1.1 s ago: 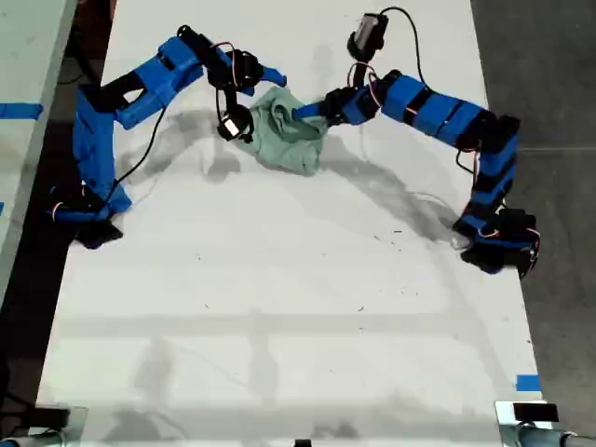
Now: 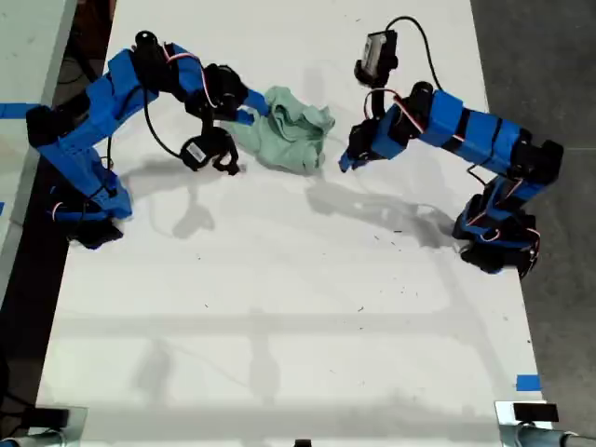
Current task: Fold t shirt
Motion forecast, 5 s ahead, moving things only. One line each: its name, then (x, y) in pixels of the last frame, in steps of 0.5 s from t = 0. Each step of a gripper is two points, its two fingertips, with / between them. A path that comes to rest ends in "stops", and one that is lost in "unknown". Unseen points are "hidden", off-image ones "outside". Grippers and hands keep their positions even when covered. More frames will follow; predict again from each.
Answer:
robot's left gripper: (260, 117)/(268, 113) (201, 234)/(210, 232) (187, 223)/(193, 220) (190, 222)/(191, 222) (200, 219)/(203, 217) (193, 239)/(195, 239) stops
robot's right gripper: (351, 161)/(346, 161) (406, 220)/(401, 220) (427, 241)/(423, 241) (414, 256)/(410, 256) (409, 256)/(403, 257) (403, 256)/(400, 261) stops

